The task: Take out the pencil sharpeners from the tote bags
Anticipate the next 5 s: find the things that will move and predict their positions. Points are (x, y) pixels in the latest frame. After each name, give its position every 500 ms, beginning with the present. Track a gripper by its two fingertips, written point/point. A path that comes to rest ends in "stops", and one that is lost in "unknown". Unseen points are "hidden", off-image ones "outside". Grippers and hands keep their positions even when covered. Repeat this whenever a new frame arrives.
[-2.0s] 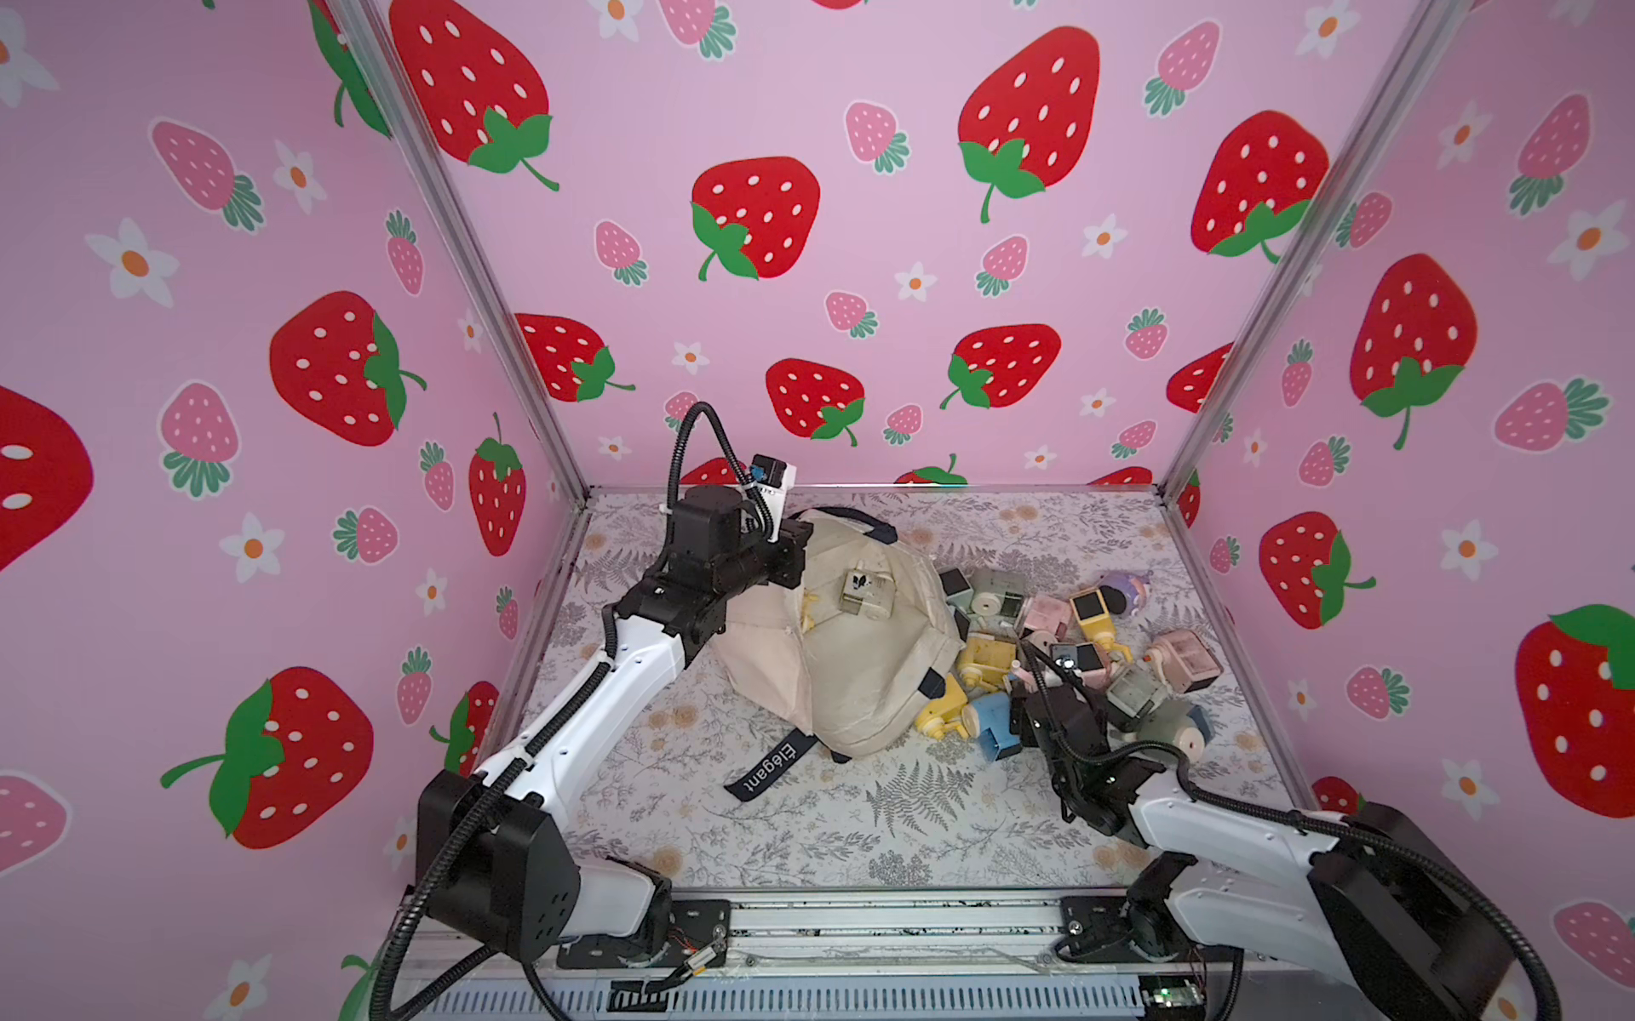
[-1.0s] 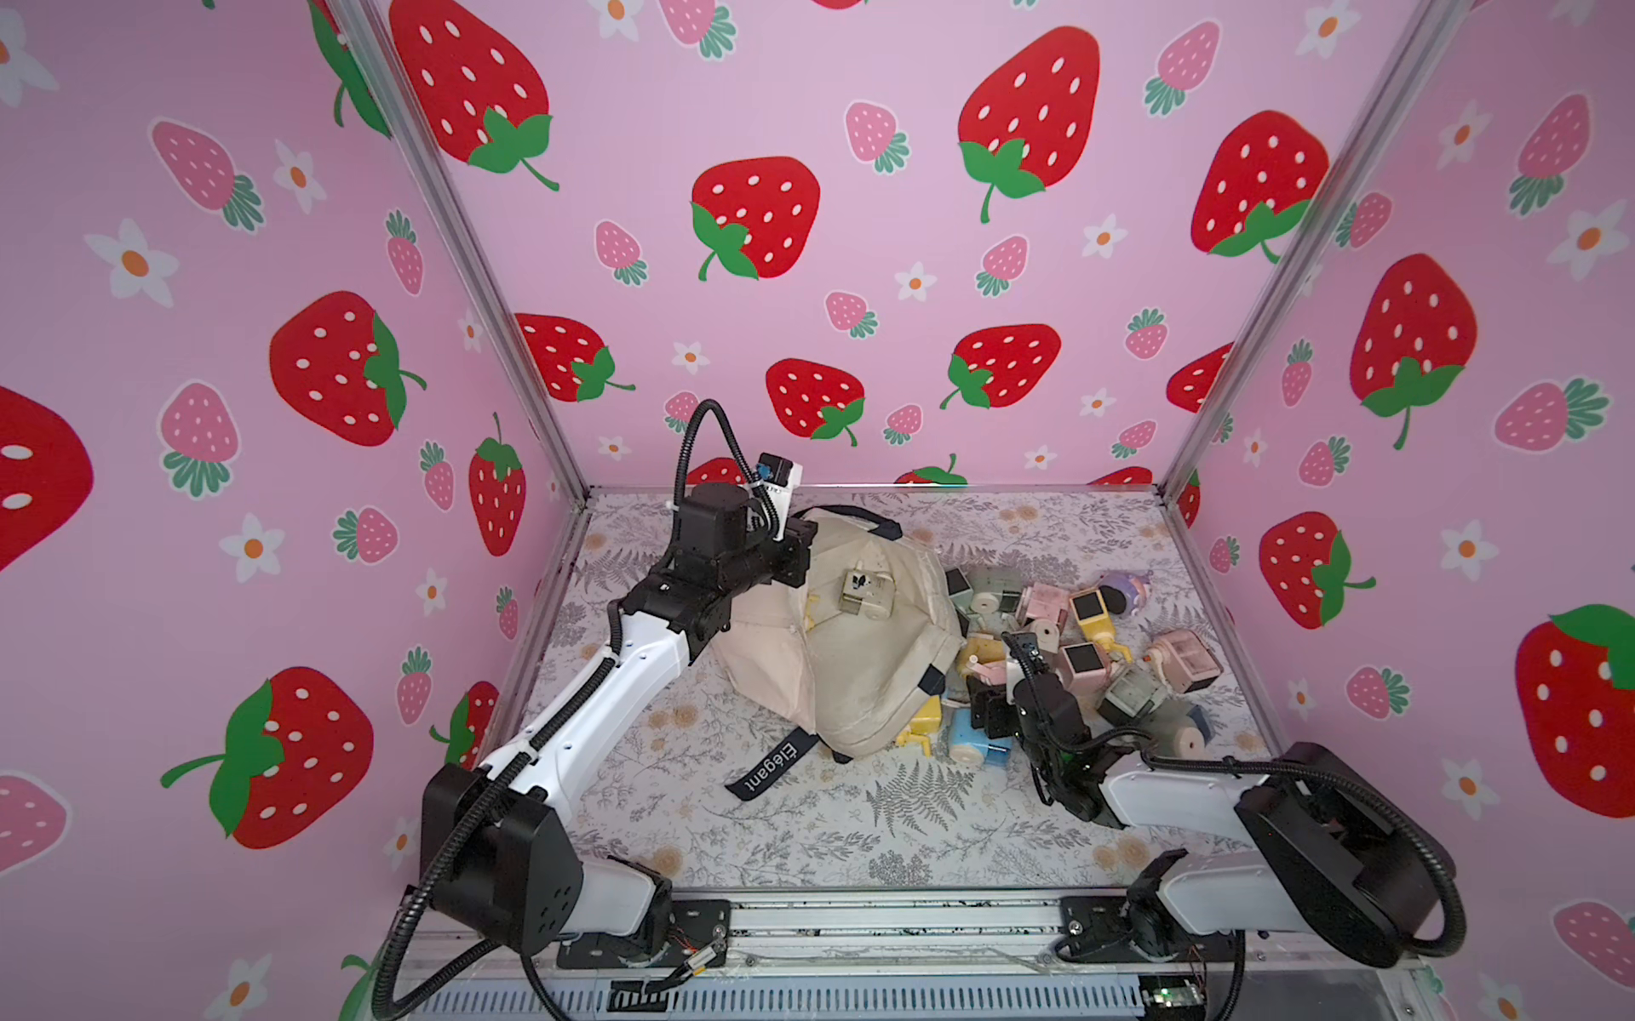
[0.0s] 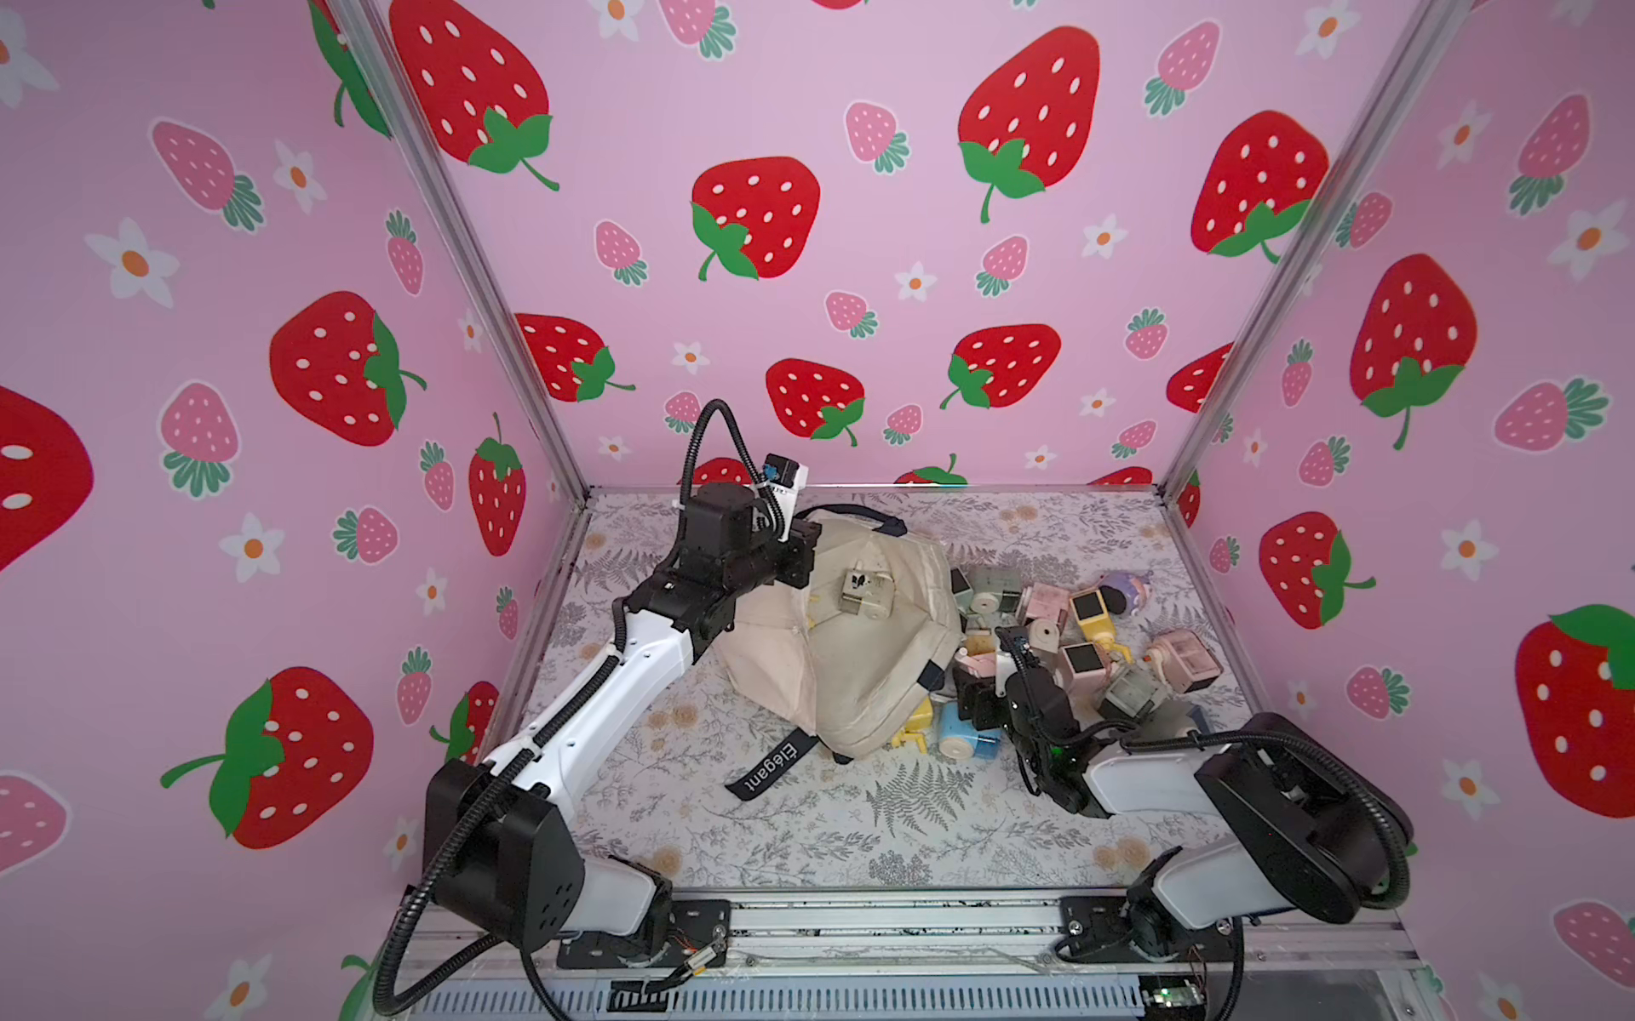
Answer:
pink boxy pencil sharpener: (978, 666) (976, 666) (969, 663) (969, 666) (992, 672) (950, 679) (858, 630) hidden (932, 659) (1004, 685) (1015, 716)
robot's right gripper: (955, 672)/(1001, 668) (952, 670)/(997, 666) (936, 663)/(980, 658) (938, 665)/(983, 660) (961, 680)/(1006, 670) (910, 692)/(946, 665) (839, 646)/(884, 626) (839, 622)/(881, 610) (877, 657)/(915, 632) (993, 696)/(1043, 688) (988, 700)/(1049, 695)

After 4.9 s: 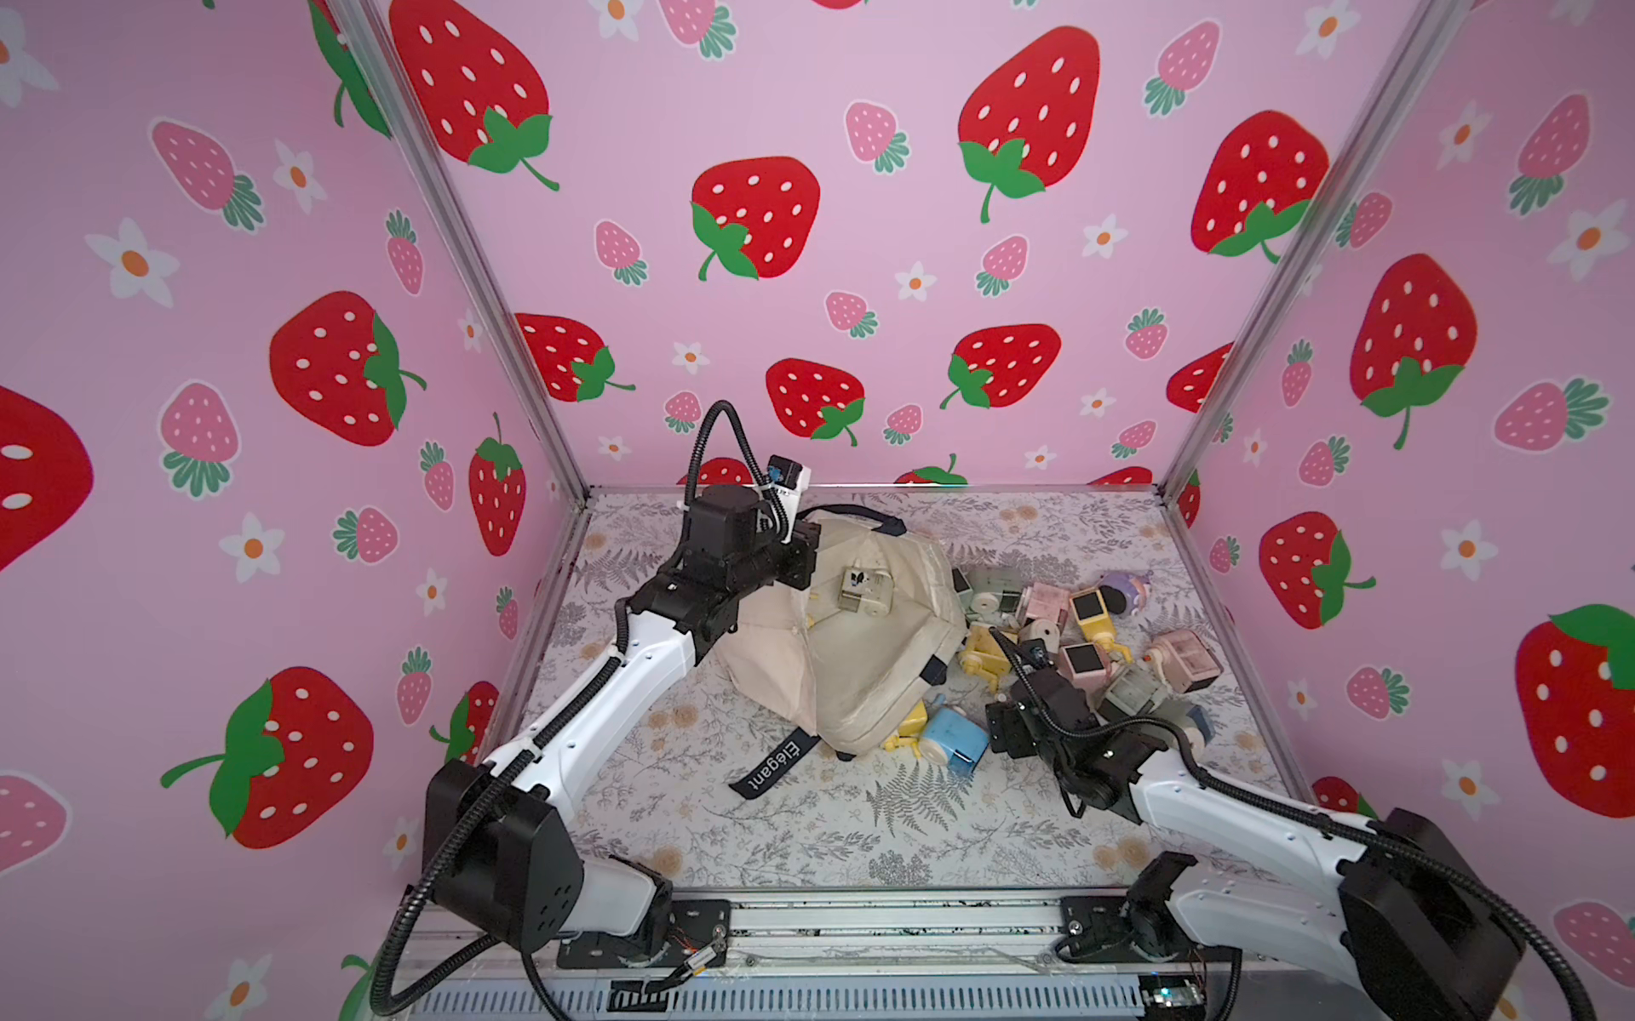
pink boxy pencil sharpener: (1014, 715) (1019, 720) (1019, 720) (1024, 717) (1019, 717) (1019, 717) (1019, 717) (1018, 714) (1017, 712) (988, 692) (983, 693)
cream pencil sharpener: (866, 592) (866, 592) (866, 592) hidden hidden hidden hidden (1018, 668) hidden hidden hidden
robot's right gripper: (993, 706)/(1050, 700) (941, 679)/(998, 660) (830, 655)/(883, 628) (834, 599)/(888, 589) (833, 593)/(886, 588) (829, 614)/(874, 602) (859, 643)/(902, 616) (998, 680)/(1056, 672) (1067, 721)/(1128, 734) (984, 697)/(1045, 690) (821, 680)/(865, 649)

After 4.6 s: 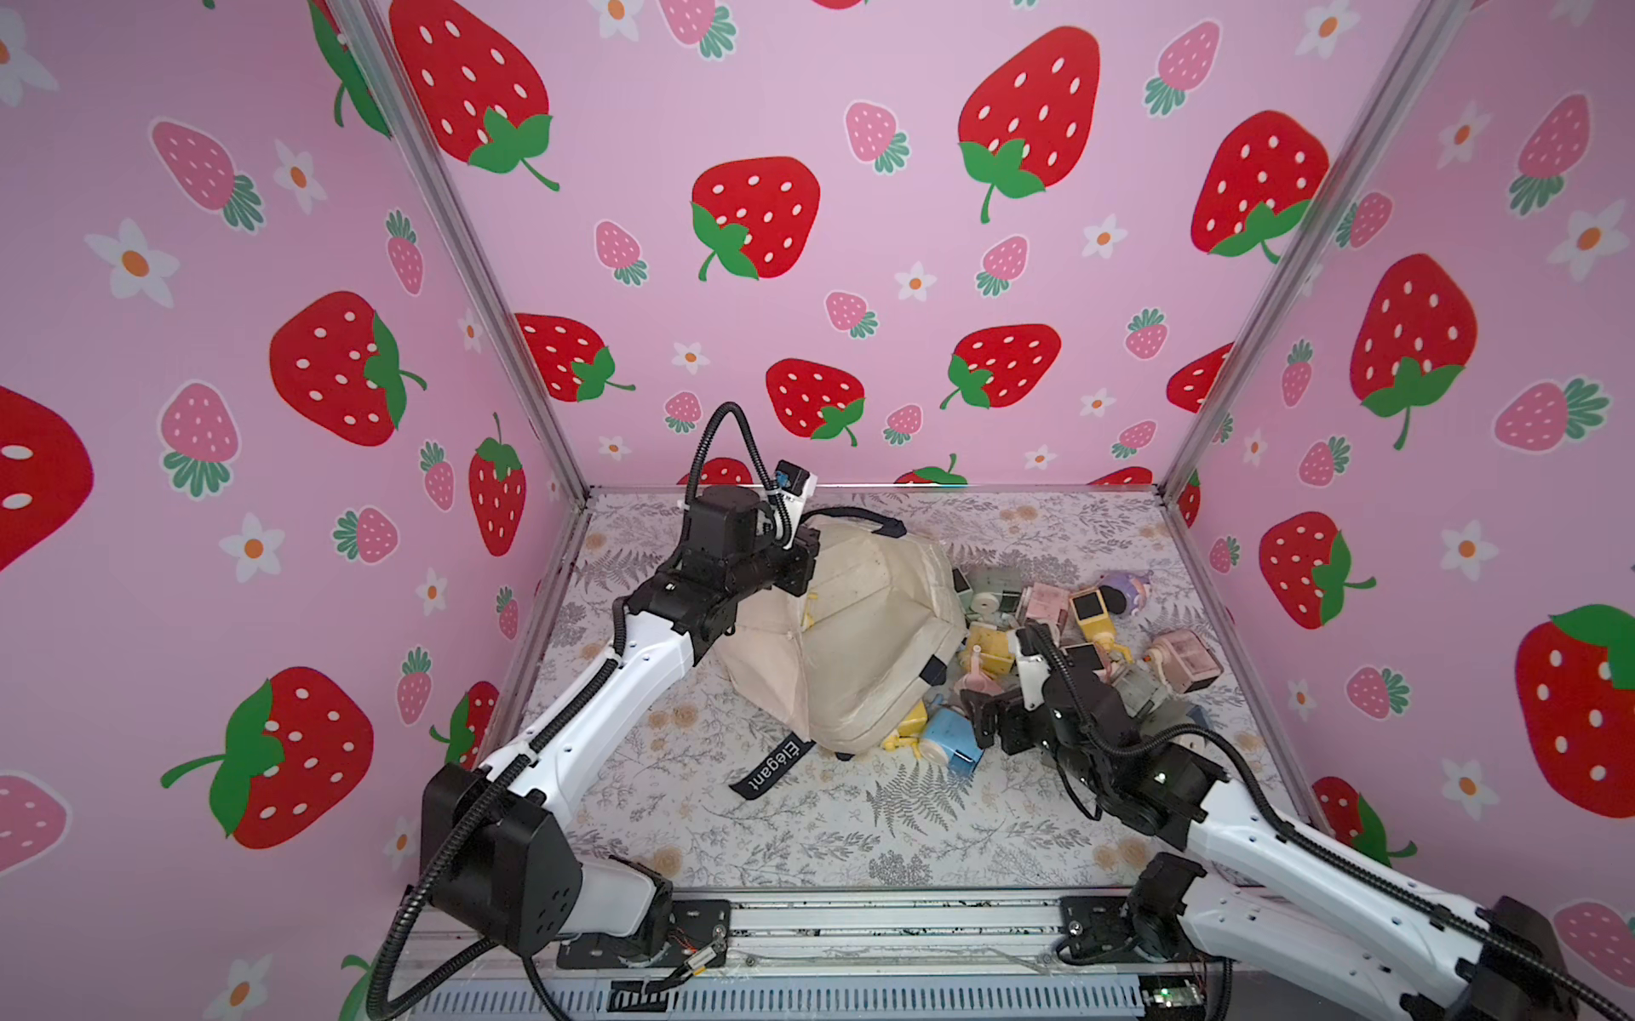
yellow pencil sharpener with clear drawer: (805, 610) hidden hidden hidden hidden (805, 633) (823, 714) (835, 769) (835, 772) stops
robot's left gripper: (817, 534)/(817, 534) (804, 553)/(804, 553) (793, 560)/(793, 560) (808, 572)/(808, 572) (811, 573)/(811, 573) (808, 572)/(808, 572) (799, 567)/(799, 567) (795, 567)/(795, 567) (800, 568)/(800, 568) (803, 552)/(803, 552) (818, 557)/(818, 557)
robot's right gripper: (959, 692)/(1017, 677) (810, 680)/(853, 649) (764, 631)/(807, 609) (738, 608)/(775, 589) (718, 592)/(758, 580) (777, 652)/(807, 633) (827, 770)/(843, 730) (832, 775)/(858, 724) (775, 697)/(801, 658) (707, 647)/(729, 610) (730, 662)/(749, 635)

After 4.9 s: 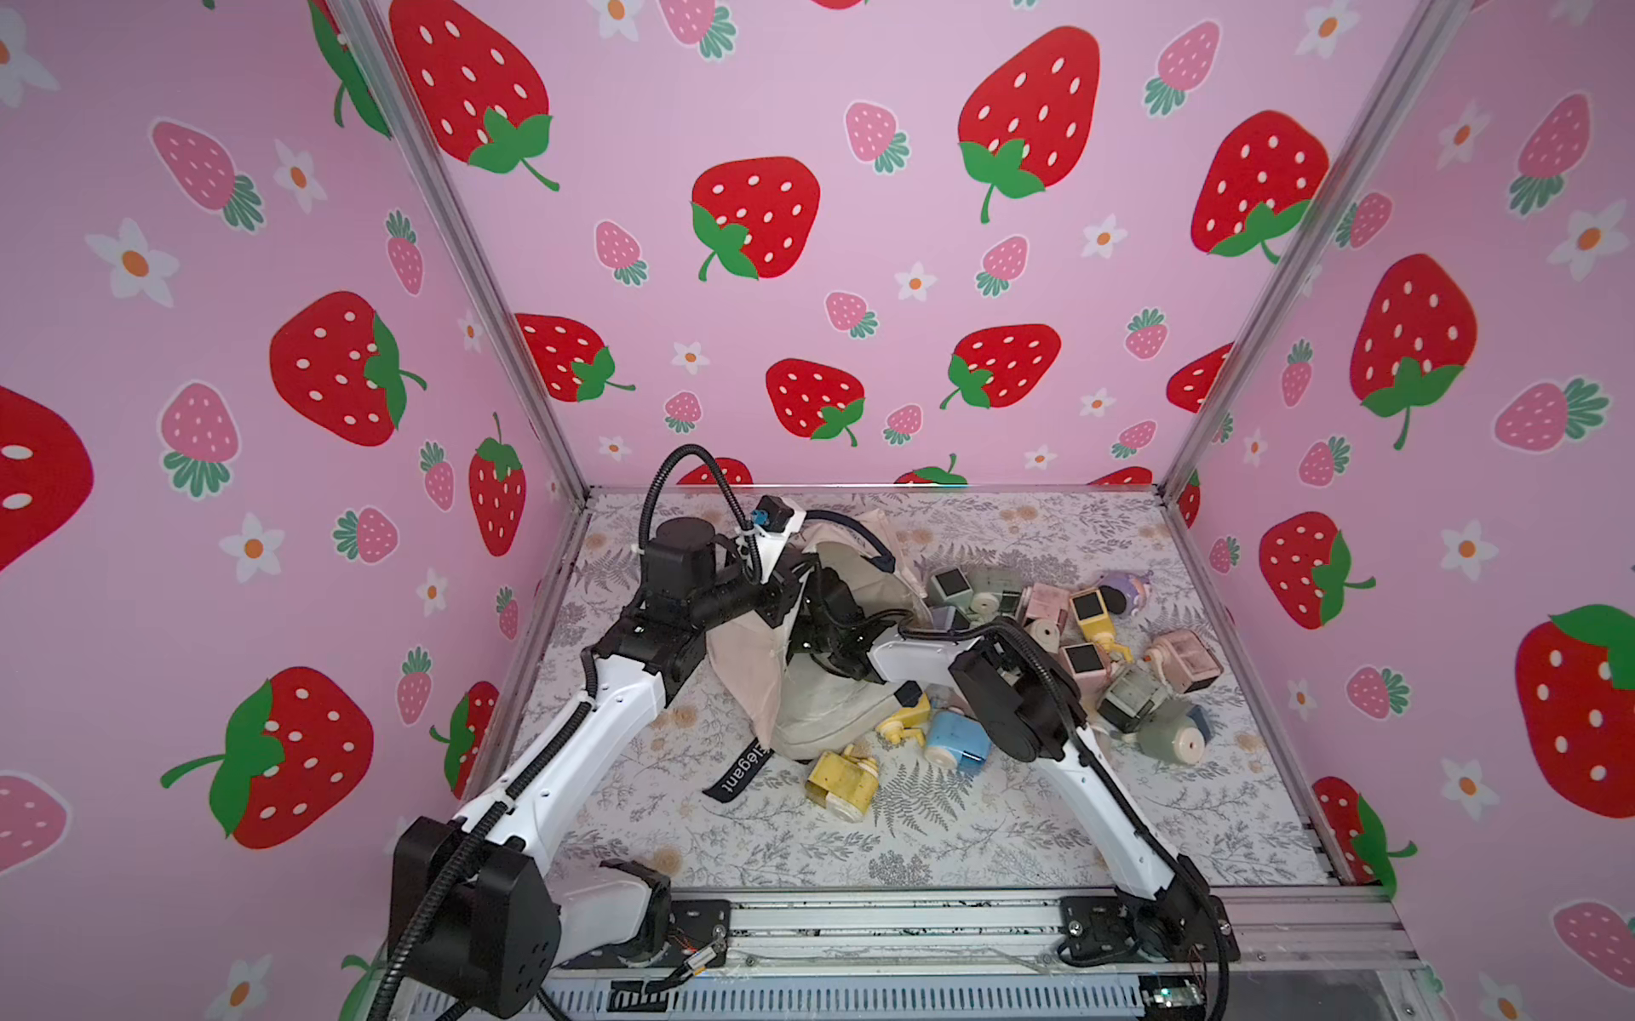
beige canvas tote bag: (812, 641) (813, 638) (814, 636) (815, 633) (773, 595) (731, 556) (728, 559) (820, 590) (816, 598) (811, 606) (809, 613)
robot's left gripper: (816, 557)/(816, 557) (809, 561)/(809, 561) (789, 547)/(789, 547) (785, 543)/(785, 543) (729, 485)/(729, 485) (698, 503)/(698, 503) (701, 502)/(701, 502) (696, 529)/(705, 517) (700, 527)/(710, 517) (677, 515)/(690, 505) (665, 557)/(695, 546)
robot's right gripper: (721, 655)/(741, 628) (777, 705)/(796, 675) (833, 755)/(847, 712) (878, 773)/(910, 724) (889, 687)/(934, 657) (808, 642)/(848, 629) (782, 601)/(796, 604) (831, 560)/(831, 559) (813, 565)/(814, 565) (810, 575)/(810, 575) (852, 608)/(877, 594)

